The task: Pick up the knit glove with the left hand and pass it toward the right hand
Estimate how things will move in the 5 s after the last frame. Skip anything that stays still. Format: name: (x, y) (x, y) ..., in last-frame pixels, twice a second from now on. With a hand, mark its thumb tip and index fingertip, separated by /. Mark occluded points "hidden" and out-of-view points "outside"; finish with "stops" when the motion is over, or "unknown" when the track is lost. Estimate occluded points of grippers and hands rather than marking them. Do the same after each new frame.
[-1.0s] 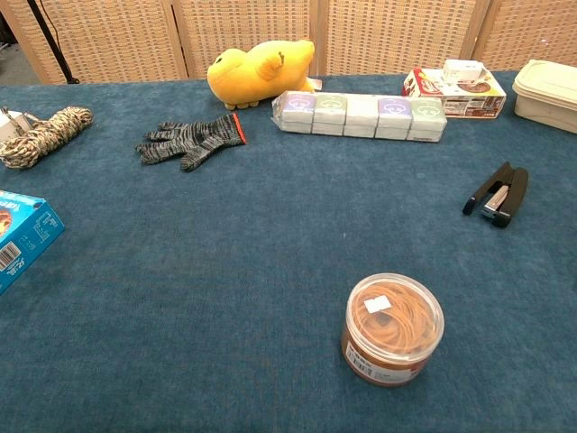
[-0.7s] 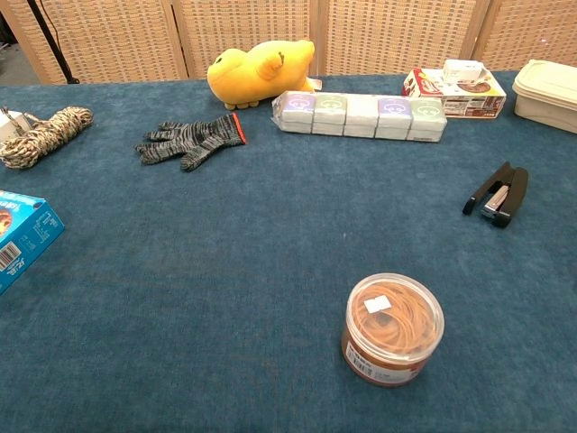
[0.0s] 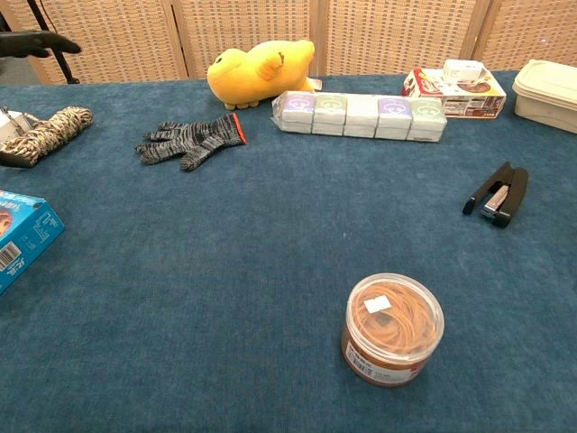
grey knit glove with orange cuff: (191, 141) (191, 141) (191, 141) (191, 141) (190, 141) (184, 141) (180, 136) (172, 127) (204, 103) (275, 52) (329, 31)
left robot hand: (32, 164)/(80, 50) (126, 153)/(168, 78) (166, 157)/(202, 93) (187, 170)/(216, 110) (186, 169)/(214, 115) (174, 149)/(200, 124) (167, 143)/(192, 119) (160, 137)/(185, 111) (191, 114)/(219, 81) (254, 65)/(303, 20) (296, 37)/(340, 3)
right robot hand: outside outside outside outside outside outside outside outside outside (575, 230)/(572, 91) (553, 247)/(495, 92)

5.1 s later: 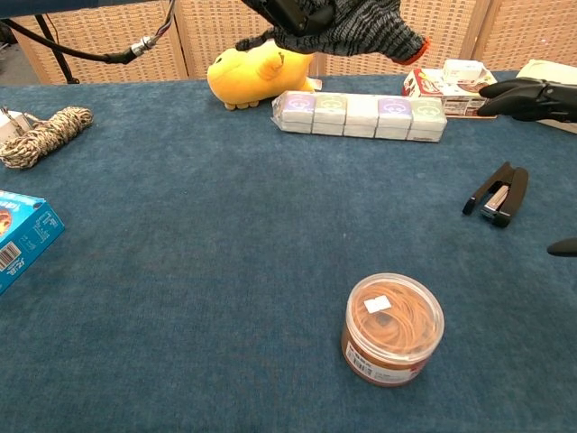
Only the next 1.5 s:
grey knit glove with orange cuff: (340, 27) (354, 28) stops
left robot hand: (305, 32)/(347, 0) (318, 32)/(363, 0) (321, 31)/(366, 0) (318, 28)/(363, 0)
right robot hand: (548, 250)/(480, 92) (502, 248)/(446, 90) (485, 232)/(438, 74) (478, 217)/(439, 61)

